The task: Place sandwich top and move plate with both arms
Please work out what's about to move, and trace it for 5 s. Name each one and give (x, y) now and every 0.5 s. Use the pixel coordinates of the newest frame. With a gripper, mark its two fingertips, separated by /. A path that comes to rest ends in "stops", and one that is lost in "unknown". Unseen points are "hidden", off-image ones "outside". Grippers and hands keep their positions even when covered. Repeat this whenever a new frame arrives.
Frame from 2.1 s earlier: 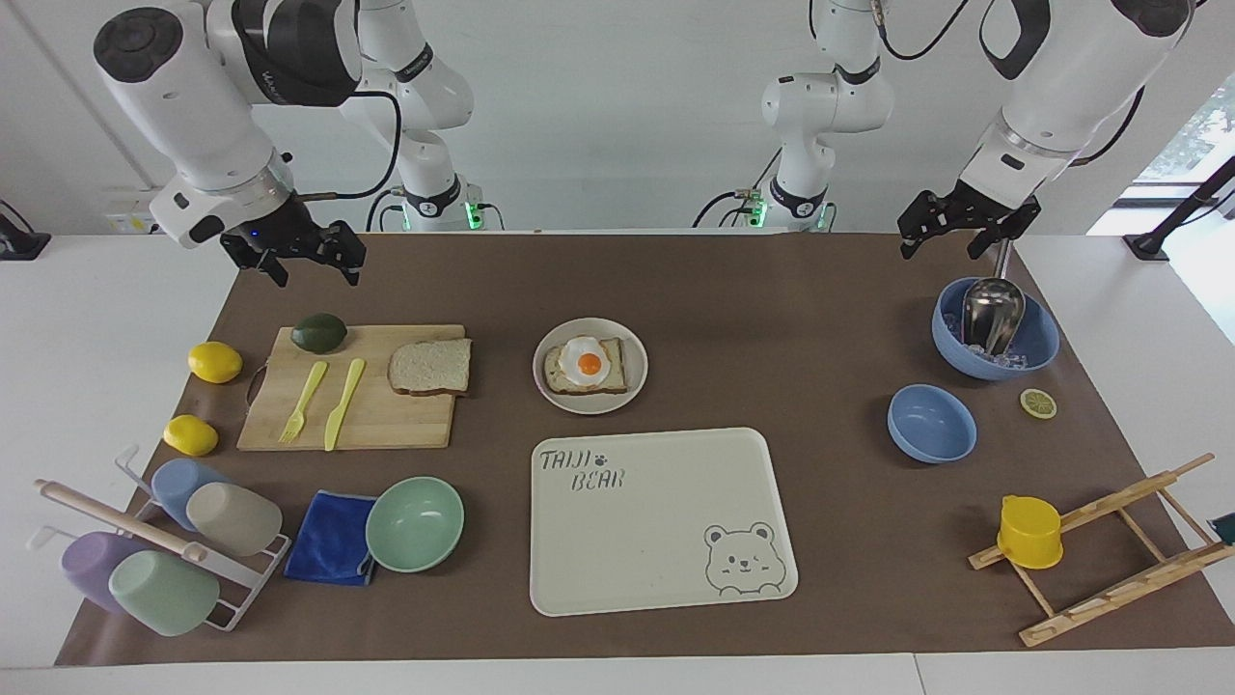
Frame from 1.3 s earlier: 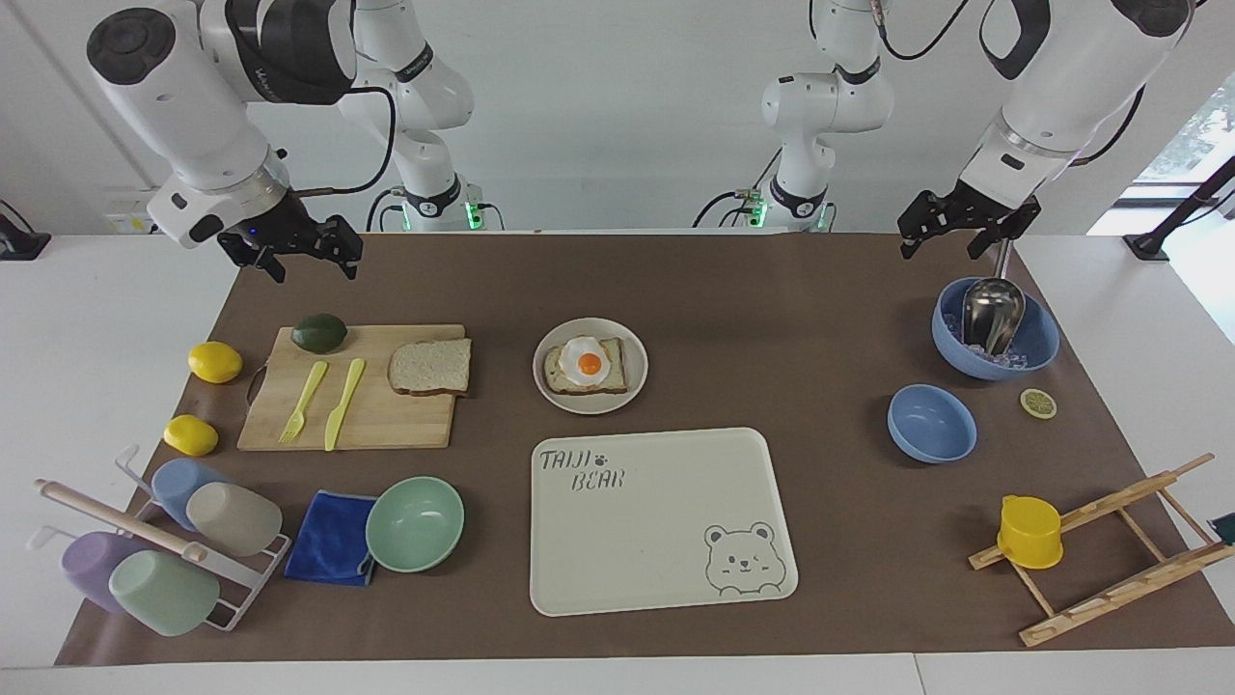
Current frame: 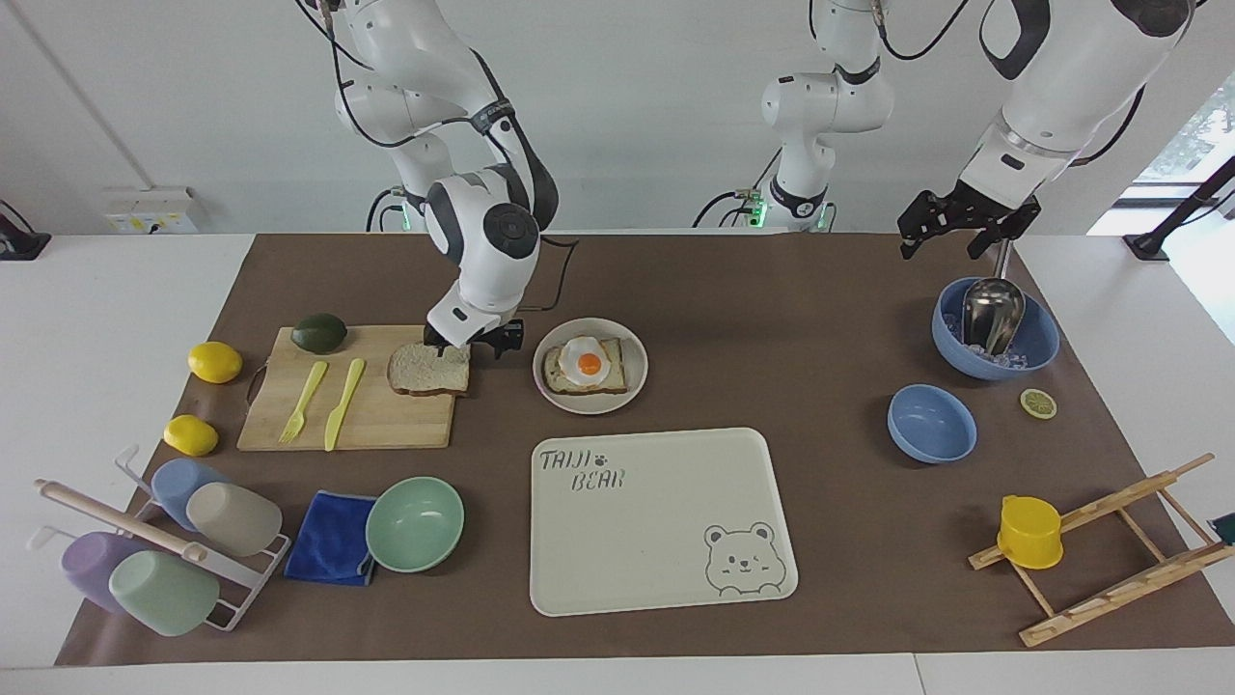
plain bread slice: (430, 367) (430, 367) (428, 368) (430, 367) (451, 362) (545, 352) (564, 359) (571, 359) stops
robot's left gripper: (910, 254)/(972, 253) (910, 254)/(972, 253) (910, 254)/(972, 253) (910, 254)/(972, 253) (910, 254)/(972, 253) (911, 254)/(972, 253) (911, 254)/(973, 253) (910, 256)/(972, 255) (903, 265)/(964, 264) (891, 275)/(950, 273) (802, 314)/(855, 313)
robot's right gripper: (434, 355)/(486, 359) (434, 356)/(482, 362) (427, 362)/(469, 365) (440, 364)/(458, 366) (492, 339)/(498, 340) (555, 333)/(561, 334) (580, 342)/(586, 342) (594, 343)/(600, 343) (601, 348)/(610, 347) (572, 346)/(623, 343) (401, 288)/(464, 295)

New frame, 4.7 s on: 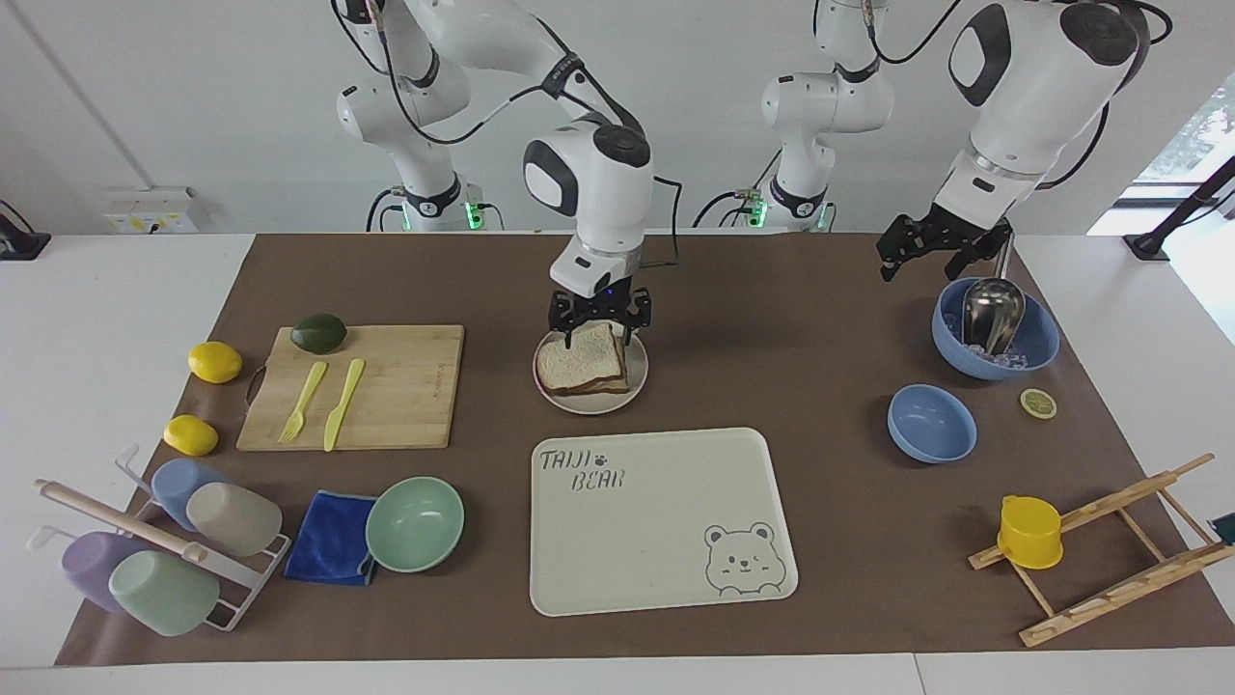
plain bread slice: (579, 359) (579, 359) (579, 359) (579, 359) (579, 359) (579, 359) (579, 359) (588, 370) (626, 427) (644, 482) (631, 495)
round white plate: (589, 365) (589, 365) (589, 365) (589, 365) (589, 365) (589, 365) (590, 365) (601, 375) (639, 431) (658, 484) (643, 499)
bread slice with fried egg: (585, 365) (585, 365) (585, 365) (585, 365) (585, 365) (585, 365) (586, 365) (597, 377) (636, 433) (654, 485) (640, 499)
robot's left gripper: (871, 286)/(928, 285) (748, 331)/(801, 331) (664, 358)/(712, 360) (637, 346)/(682, 350) (631, 354)/(664, 356) (638, 357)/(652, 357) (641, 356)/(643, 356) (649, 364)/(650, 364) (731, 405)/(732, 405) (716, 475)/(718, 474) (700, 480)/(701, 479)
robot's right gripper: (520, 334)/(579, 333) (352, 267)/(415, 274) (323, 283)/(385, 288) (320, 270)/(384, 274) (305, 271)/(367, 276) (304, 271)/(366, 275) (264, 271)/(327, 278) (243, 271)/(308, 274) stops

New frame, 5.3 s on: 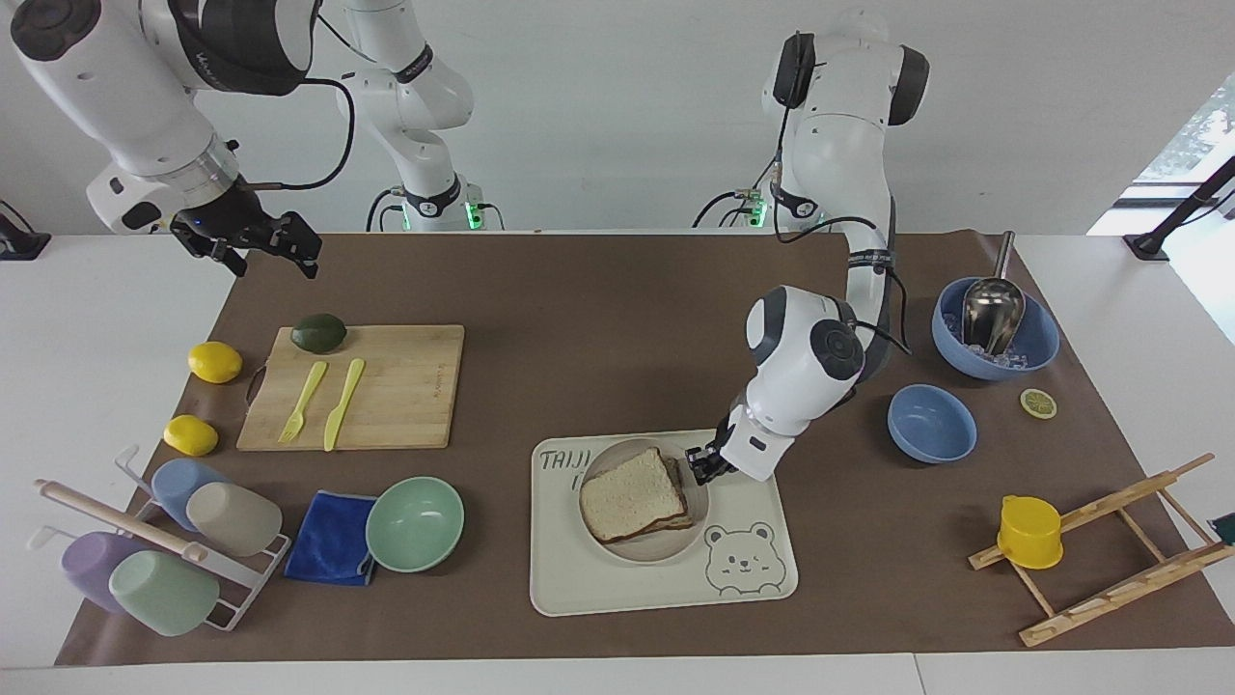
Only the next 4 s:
robot's left gripper: (700, 480)/(705, 479) (702, 480)/(745, 472) (807, 449)/(854, 436) (879, 379)/(929, 366) (920, 295)/(974, 284) (912, 246)/(969, 240) (929, 261)/(988, 256) stops

